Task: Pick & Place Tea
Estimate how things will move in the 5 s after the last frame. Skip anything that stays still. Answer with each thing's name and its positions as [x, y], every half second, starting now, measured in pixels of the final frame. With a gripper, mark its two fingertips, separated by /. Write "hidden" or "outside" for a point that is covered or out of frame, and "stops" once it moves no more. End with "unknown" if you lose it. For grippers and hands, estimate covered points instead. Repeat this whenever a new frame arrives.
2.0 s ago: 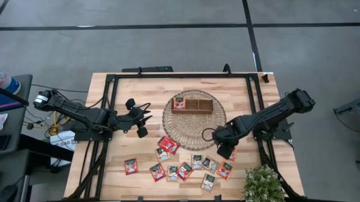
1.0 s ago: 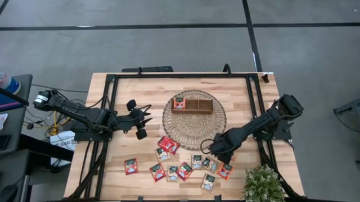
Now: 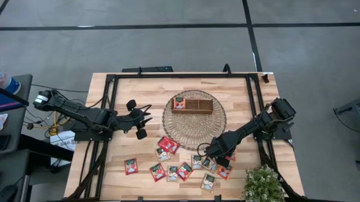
orange tea bag: [229, 153] [228, 149] hidden hidden hidden hidden [210, 121] [197, 110] [193, 111] stops
robot's left gripper: [151, 114]/[153, 118] [151, 114]/[153, 118] [151, 114]/[153, 118] [152, 117]/[153, 121] [152, 117]/[153, 121] [153, 117]/[154, 121] [158, 119]/[159, 123] [170, 116]/[170, 120] [178, 109]/[179, 115] [191, 106]/[192, 112] [191, 105]/[193, 111]
robot's right gripper: [228, 150]/[228, 150] [226, 145]/[226, 145] [230, 147]/[233, 142] [228, 148]/[231, 141] [224, 146]/[224, 145] [230, 144]/[230, 144] [215, 121]/[215, 121] [203, 110]/[203, 110] [199, 110]/[199, 110] stops

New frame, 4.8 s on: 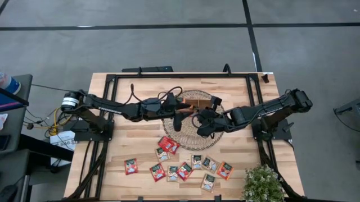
orange tea bag: [192, 111] [193, 114] [192, 113] [191, 111] [191, 109] [190, 106] [186, 105] [182, 104] [180, 103] stops
robot's left gripper: [191, 105]/[193, 111] [191, 103]/[193, 109] [191, 105]/[193, 111] [191, 102]/[194, 107] [193, 103]/[193, 103] [189, 102]/[189, 102] [182, 100]/[182, 100] [178, 97]/[178, 97] stops

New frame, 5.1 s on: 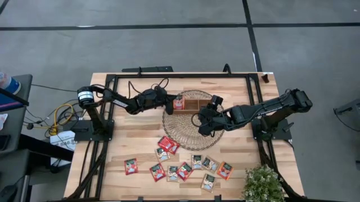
robot's left gripper: [177, 96]/[177, 96] [177, 98]/[177, 98] [176, 95]/[176, 95] [178, 98]/[178, 98] [177, 99]/[178, 100] [175, 101]/[177, 104] [166, 106]/[169, 109] [159, 114]/[160, 118] [159, 118]/[160, 123] stops
robot's right gripper: [199, 113]/[201, 108] [199, 113]/[201, 108] [199, 113]/[201, 108] [199, 113]/[201, 108] [199, 113]/[201, 109] [199, 114]/[201, 109] [201, 115]/[203, 110] [216, 141]/[217, 137] [225, 155]/[228, 151] [222, 164]/[224, 160] [226, 171]/[227, 167]

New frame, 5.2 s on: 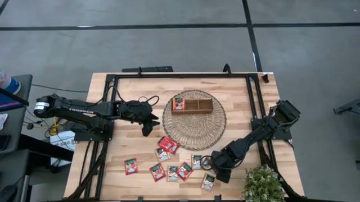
orange tea bag: hidden hidden [224, 163] hidden hidden hidden [185, 108] [184, 107] [183, 106] [182, 108] [182, 112]
robot's left gripper: [159, 119]/[160, 123] [159, 119]/[160, 123] [159, 119]/[160, 123] [162, 117]/[163, 121] [168, 107]/[169, 111] [181, 105]/[182, 109] [186, 105]/[187, 110] [188, 107]/[189, 111] [188, 112]/[188, 112] [187, 111]/[187, 111] [185, 112]/[185, 112]
robot's right gripper: [225, 171]/[226, 167] [228, 160]/[230, 156] [229, 151]/[229, 150] [225, 136]/[225, 136] [204, 114]/[204, 114] [191, 109]/[191, 109] [190, 109]/[190, 109] [189, 109]/[189, 109] [189, 110]/[189, 110] [189, 115]/[190, 108] [194, 116]/[196, 108]

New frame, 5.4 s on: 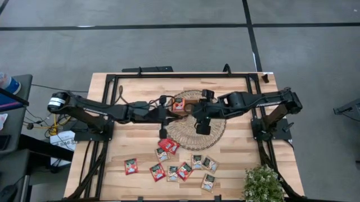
orange tea bag: [181, 114] [181, 117] [181, 116] [179, 112] [179, 112] [180, 108] [180, 103] [179, 100] [179, 102] stops
robot's left gripper: [182, 117]/[182, 117] [182, 119]/[182, 119] [182, 119]/[182, 119] [180, 107]/[180, 109] [180, 108]/[181, 111] [175, 125]/[175, 131] [157, 122]/[157, 127] [152, 123]/[152, 128] stops
robot's right gripper: [193, 116]/[194, 109] [188, 122]/[188, 113] [188, 118]/[188, 117] [188, 115]/[188, 115] [189, 116]/[189, 116] [190, 107]/[190, 107] [183, 102]/[183, 102] [182, 104]/[182, 104] [184, 104]/[184, 104] stops

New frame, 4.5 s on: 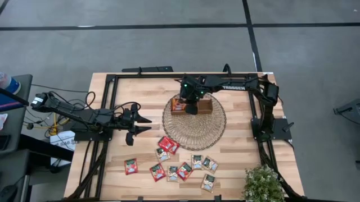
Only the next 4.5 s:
robot's right gripper: [186, 104]/[186, 104] [187, 104]/[187, 104] [184, 106]/[184, 106] [181, 105]/[181, 105] [181, 106]/[181, 105] [180, 107]/[180, 103] [178, 106]/[178, 105] [176, 104]/[176, 104] stops

